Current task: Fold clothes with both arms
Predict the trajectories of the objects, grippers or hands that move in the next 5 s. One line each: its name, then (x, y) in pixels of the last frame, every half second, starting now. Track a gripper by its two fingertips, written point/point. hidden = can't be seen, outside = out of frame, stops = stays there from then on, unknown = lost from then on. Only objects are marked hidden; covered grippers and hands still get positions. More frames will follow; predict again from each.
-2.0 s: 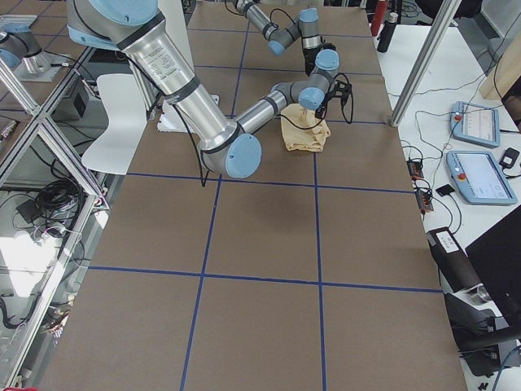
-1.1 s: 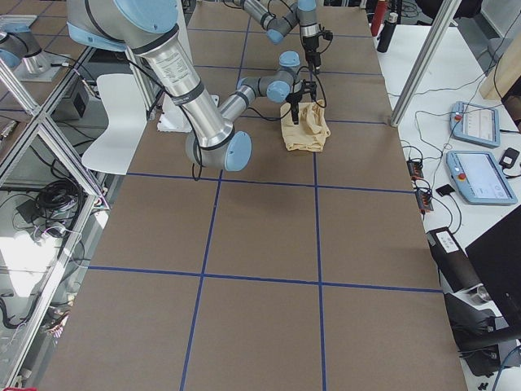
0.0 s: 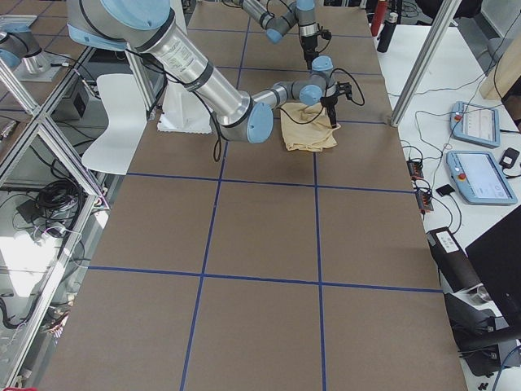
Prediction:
robot's left gripper: (310, 70)/(316, 74) (312, 67)/(317, 71) (312, 65)/(317, 69) (312, 65)/(317, 69) (311, 65)/(316, 69) (313, 59)/(317, 63) (320, 34)/(319, 39) (328, 9)/(325, 17) outside/(321, 4) outside/(314, 2) outside
robot's right gripper: (331, 115)/(334, 127) (333, 108)/(336, 121) (317, 103)/(320, 115) (318, 111)/(323, 122) (320, 111)/(325, 123) (324, 102)/(329, 114) (329, 110)/(334, 125) (330, 149)/(340, 166) (314, 200)/(327, 221) (303, 230)/(312, 255) (291, 245)/(297, 272)

